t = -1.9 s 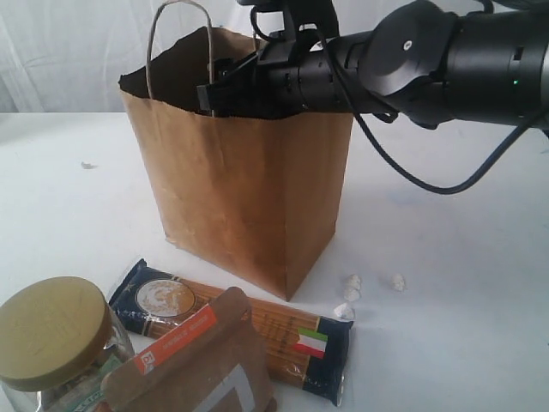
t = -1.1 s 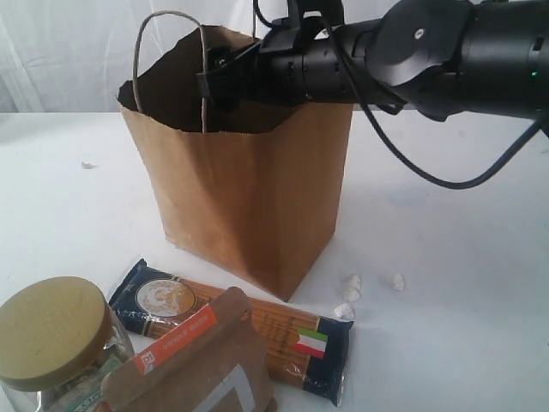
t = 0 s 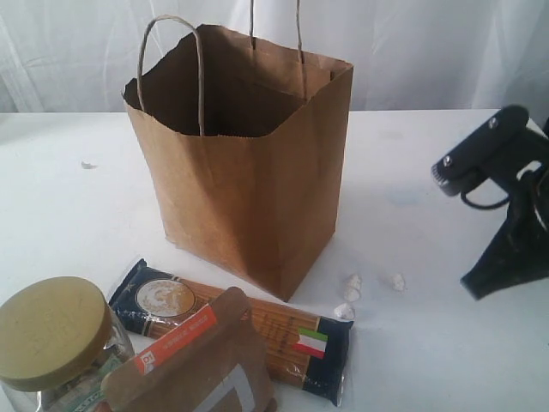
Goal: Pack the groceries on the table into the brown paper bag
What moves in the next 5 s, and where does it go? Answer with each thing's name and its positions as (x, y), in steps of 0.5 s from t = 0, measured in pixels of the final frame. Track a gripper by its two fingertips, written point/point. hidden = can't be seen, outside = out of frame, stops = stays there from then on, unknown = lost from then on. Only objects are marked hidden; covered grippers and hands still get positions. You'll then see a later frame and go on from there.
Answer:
robot's right gripper: (531, 250)/(531, 249) (467, 265)/(467, 265) (392, 268)/(406, 261) (386, 274)/(413, 264) (387, 283)/(409, 275) (400, 275)/(400, 275) (402, 247)/(409, 245) (383, 280)/(412, 271) (389, 278)/(400, 275) (395, 274)/(396, 273) (384, 261)/(412, 253)

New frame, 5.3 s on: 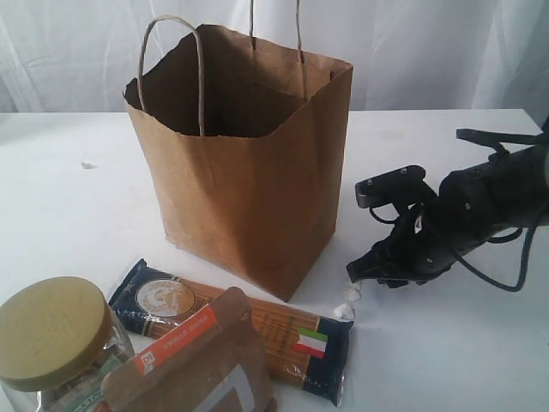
small white wrapped candy: hidden (336, 131) (277, 62) hidden hidden hidden hidden hidden hidden hidden hidden
robot's right gripper: (377, 278)/(403, 269) (351, 351)/(362, 345) outside (236, 69)/(251, 68) (263, 21)/(280, 18) (538, 134)/(539, 134) (439, 253)/(439, 253) (364, 283)/(394, 270) (344, 278)/(372, 270) (347, 283)/(368, 277) (375, 273)/(383, 271)

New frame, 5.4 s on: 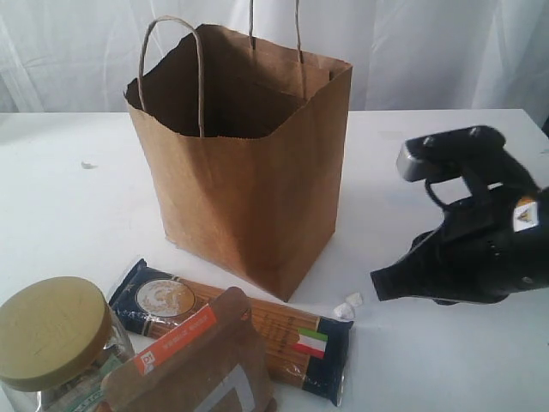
robot's right gripper: (395, 279)/(403, 276) (302, 10)/(310, 13) (251, 44)/(271, 48) (352, 30)/(367, 24) (463, 183)/(463, 183) (396, 287)/(413, 279) (362, 284)/(386, 278) (344, 282)/(375, 275) (348, 299)/(372, 293) (359, 290)/(364, 289) (386, 312)/(390, 309)

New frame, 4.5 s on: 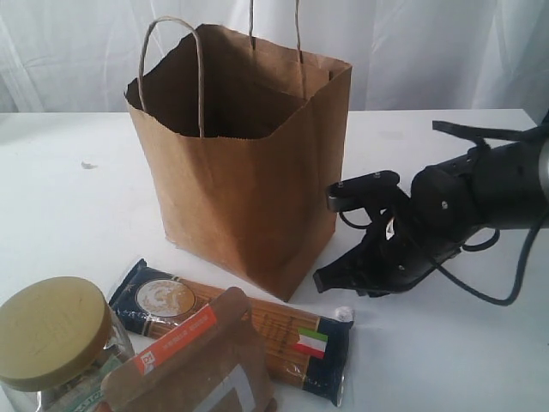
small white wrapped candy: (344, 314) (344, 314) (344, 314) (344, 314) (344, 314) (344, 314) (344, 314) (344, 314) hidden hidden (377, 299)
robot's right gripper: (359, 290)/(364, 289) (386, 312)/(390, 309) (274, 81)/(278, 81) (246, 83)/(257, 82) (299, 70)/(305, 69) (467, 35)/(467, 35) (391, 217)/(391, 217) (344, 306)/(369, 292) (320, 321)/(348, 302) (329, 317)/(341, 309) (353, 304)/(361, 297)

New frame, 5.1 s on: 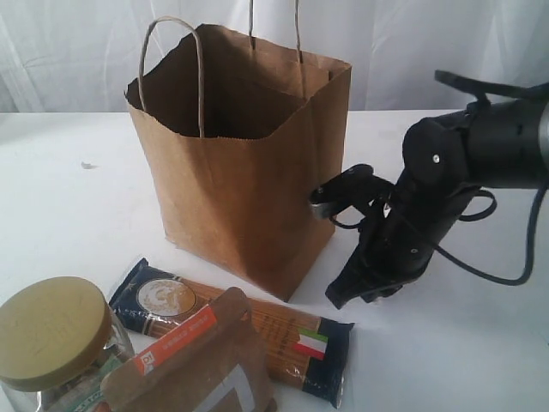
small white wrapped candy: (377, 299) (383, 261) (358, 146) (282, 52) hidden hidden hidden hidden hidden hidden hidden
robot's right gripper: (362, 296)/(370, 290) (407, 384)/(416, 377) (368, 84)/(378, 87) (260, 47)/(268, 48) (256, 52)/(269, 52) (337, 72)/(342, 70) (528, 194)/(528, 194) (481, 362)/(481, 362) (343, 375)/(343, 374) (226, 384)/(205, 269) outside/(201, 359)

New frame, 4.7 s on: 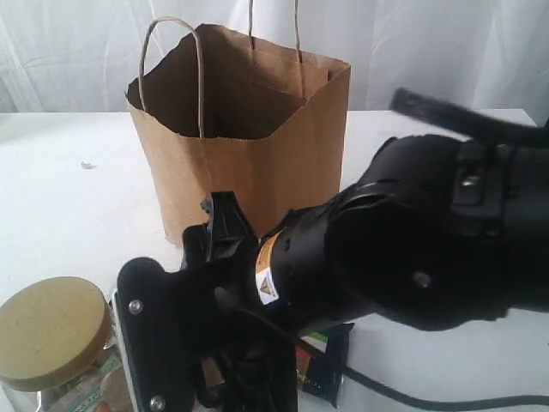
brown pouch with orange label: (197, 367) (197, 371) (268, 382) (271, 151) (265, 14) (246, 20) (242, 41) (243, 64) (247, 114) (248, 124) (248, 130)
robot's right gripper: (209, 391)/(186, 284) outside/(201, 369) outside/(275, 371) (273, 192)/(321, 131) outside (263, 8)/outside (245, 62)/(283, 32) (249, 72)/(289, 44) (245, 68)/(288, 38) (398, 11)/(401, 9) outside

